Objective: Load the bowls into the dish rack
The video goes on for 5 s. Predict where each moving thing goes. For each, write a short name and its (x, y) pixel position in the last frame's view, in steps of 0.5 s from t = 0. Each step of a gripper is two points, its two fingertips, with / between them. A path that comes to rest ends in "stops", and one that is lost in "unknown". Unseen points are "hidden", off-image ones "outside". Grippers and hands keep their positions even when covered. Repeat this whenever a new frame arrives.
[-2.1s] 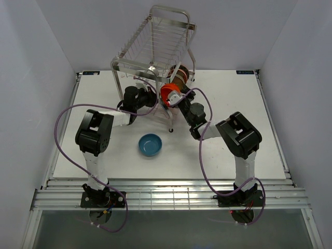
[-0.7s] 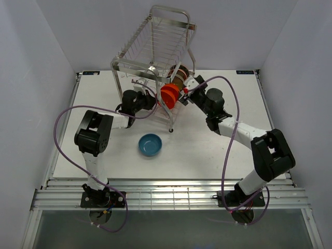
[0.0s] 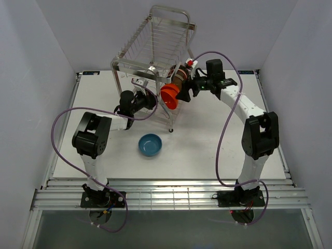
robot's left gripper: (161, 98)/(161, 98) (162, 99)/(162, 99) (162, 99)/(162, 99) (162, 99)/(162, 99) (154, 94)/(162, 97) (150, 102)/(158, 105) (146, 106)/(155, 110) (127, 98)/(136, 99) (120, 97)/(129, 97) (117, 97)/(126, 97) (119, 102)/(128, 106)
robot's right gripper: (176, 97)/(182, 88) (173, 99)/(178, 92) (171, 102)/(176, 96) (172, 101)/(176, 96) (174, 100)/(179, 94) (175, 99)/(180, 93) (173, 102)/(177, 95) (172, 103)/(176, 95) (172, 104)/(175, 95) (169, 106)/(171, 97) (168, 107)/(170, 97)

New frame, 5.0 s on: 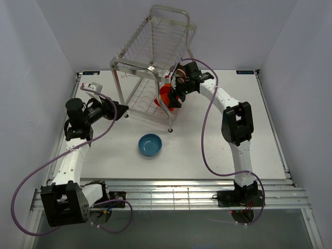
blue bowl: (150, 145) (150, 145) (150, 145) (149, 145) (146, 144) (154, 136) (164, 129) (168, 127) (175, 121) (183, 107) (177, 104)
robot's left gripper: (119, 102)/(128, 107) (123, 117)/(130, 126) (135, 131)/(140, 141) (139, 136)/(144, 142) (143, 139)/(143, 139) (153, 121)/(153, 121) (160, 117)/(160, 117) (161, 117)/(161, 117) (151, 112)/(165, 120) (136, 116)/(150, 118) (141, 122)/(154, 124)
robot's right gripper: (168, 107)/(170, 97) (169, 109)/(172, 97) (172, 108)/(176, 98) (185, 112)/(190, 103) (188, 114)/(194, 106) (181, 125)/(185, 121) (174, 129)/(176, 126) (174, 128)/(176, 126) (181, 127)/(183, 124) (189, 108)/(193, 102) (181, 108)/(185, 101)

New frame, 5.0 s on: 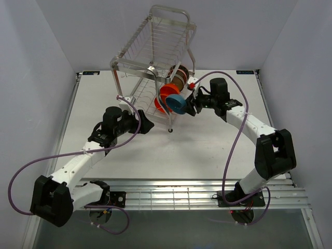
blue bowl: (176, 104) (174, 106) (172, 106) (169, 107) (166, 107) (165, 106) (164, 107) stops
robot's right gripper: (181, 109)/(184, 102) (179, 111)/(182, 103) (175, 111)/(178, 103) (173, 110)/(176, 103) (171, 113)/(174, 106) (171, 111)/(173, 104) (169, 112)/(172, 104) (169, 114)/(172, 105) (170, 116)/(173, 105) (175, 113)/(179, 102) (204, 107)/(215, 96)

